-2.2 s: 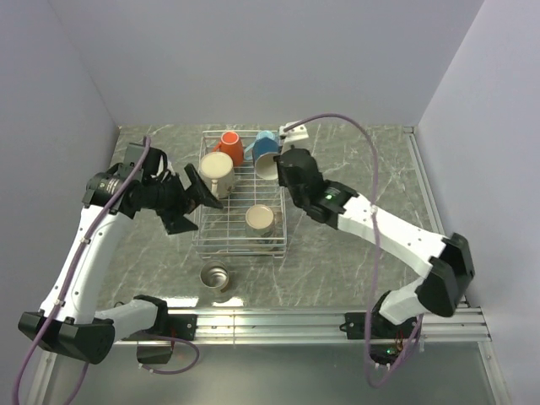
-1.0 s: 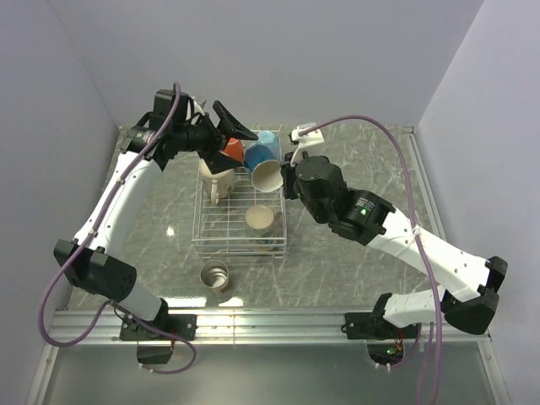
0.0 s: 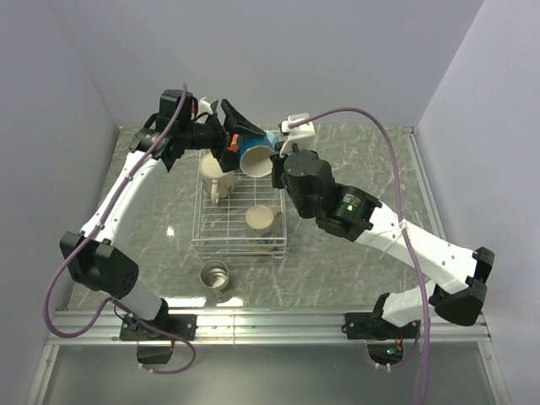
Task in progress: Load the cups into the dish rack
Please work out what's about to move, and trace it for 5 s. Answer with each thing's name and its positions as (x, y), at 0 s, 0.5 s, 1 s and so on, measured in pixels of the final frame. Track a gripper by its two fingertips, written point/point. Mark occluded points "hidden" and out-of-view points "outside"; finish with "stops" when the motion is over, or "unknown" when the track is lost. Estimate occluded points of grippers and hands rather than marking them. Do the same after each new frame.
dark blue mug: (256, 155) (248, 159) (240, 165) (234, 171) (239, 168) (251, 167) (264, 177) (262, 183) (261, 185) (259, 190) (258, 192)
robot's left gripper: (254, 162)/(265, 134) (256, 162)/(265, 137) (248, 167)/(260, 144) (214, 172)/(233, 156) (219, 164)/(243, 161) (242, 149)/(266, 154) (259, 161)/(280, 171) (259, 170)/(279, 181) stops
robot's right gripper: (275, 156)/(275, 156) (266, 160)/(266, 160) (252, 164)/(269, 160) (272, 164)/(291, 161) (296, 183)/(315, 181) (326, 209)/(343, 209) (334, 222)/(350, 224) (338, 234)/(353, 235) stops

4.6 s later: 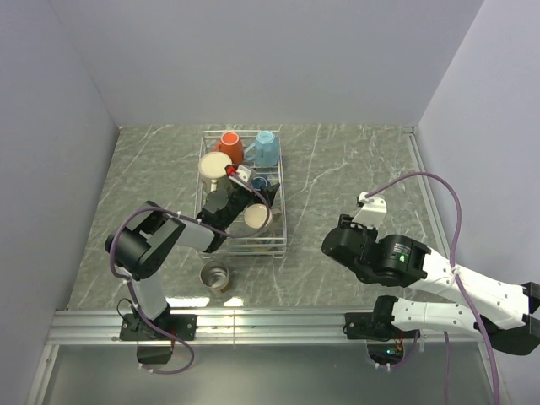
cream metal cup with brown band: (215, 277) (215, 277) (215, 277) (215, 277) (215, 277) (215, 277) (222, 258) (231, 237) (236, 231) (233, 219) (241, 214)
robot's left gripper: (256, 170)/(279, 184) (259, 166)/(282, 179) (247, 118)/(276, 123) (227, 191)/(251, 193) (228, 270)/(251, 268) (216, 277)/(238, 275) (224, 282)/(225, 282) (227, 227)/(228, 227) (235, 230)/(235, 230) (233, 221)/(233, 222) (243, 217)/(243, 217)
robot's right gripper: (338, 236)/(352, 238) (337, 236)/(351, 238) (333, 222)/(347, 223) (320, 209)/(335, 209) (317, 213)/(332, 212) (326, 219)/(340, 218) (328, 220)/(342, 219) (289, 188)/(307, 182) (243, 213)/(249, 209) (250, 226)/(254, 223) (247, 217)/(247, 219)

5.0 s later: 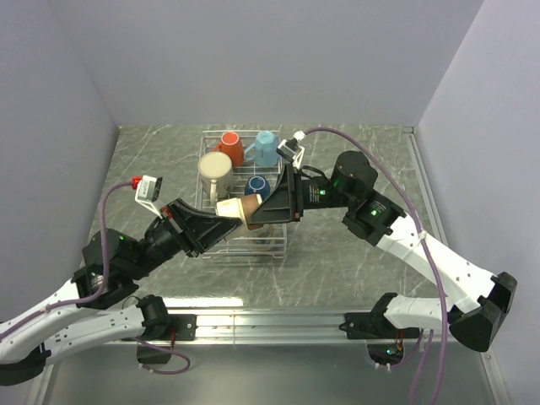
dark blue mug: (257, 192) (257, 192) (257, 192) (257, 192) (256, 193) (253, 196) (250, 198) stops
cream metal cup with brown band: (240, 214) (251, 207) (265, 158) (275, 161) (273, 169) (271, 175) (268, 181) stops
robot's left gripper: (242, 217)/(242, 217) (241, 215)/(242, 216) (209, 211)/(222, 204) (215, 218)/(233, 210) (198, 221)/(214, 212) (185, 229)/(198, 219) (183, 232)/(196, 222) (188, 232)/(201, 223) (173, 219)/(193, 209) (200, 201)/(234, 202) (195, 181)/(225, 178)
robot's right gripper: (247, 218)/(248, 220) (247, 213)/(248, 216) (263, 147)/(280, 152) (269, 162)/(290, 163) (257, 169)/(278, 168) (257, 182)/(277, 181) (258, 182)/(279, 182) (256, 179)/(281, 178) (272, 153)/(303, 152) (321, 219)/(347, 215) (339, 238)/(361, 236)

